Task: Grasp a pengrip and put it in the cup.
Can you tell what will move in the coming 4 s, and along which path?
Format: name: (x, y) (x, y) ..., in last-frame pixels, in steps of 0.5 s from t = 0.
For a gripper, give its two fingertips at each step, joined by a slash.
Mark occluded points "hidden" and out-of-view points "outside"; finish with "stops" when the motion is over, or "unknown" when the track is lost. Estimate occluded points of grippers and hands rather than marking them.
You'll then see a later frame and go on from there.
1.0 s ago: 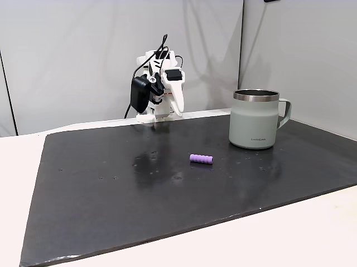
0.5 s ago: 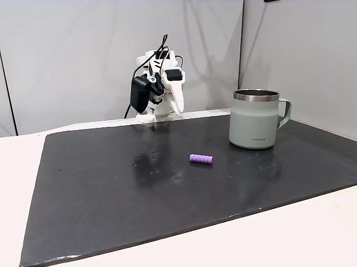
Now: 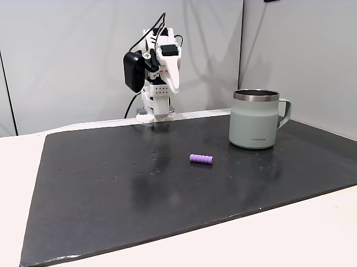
purple pen grip: (201, 159) (201, 159) (201, 159) (201, 159) (202, 158) (203, 151) (212, 132) (245, 78) (257, 78)
white robot gripper: (177, 89)/(176, 93) (185, 93)/(186, 97) (191, 113)/(195, 112) (191, 142)/(197, 139) (195, 159)/(201, 152) (197, 154)/(201, 148) (205, 136)/(208, 131) (241, 80)/(237, 79) (257, 81)/(249, 80)

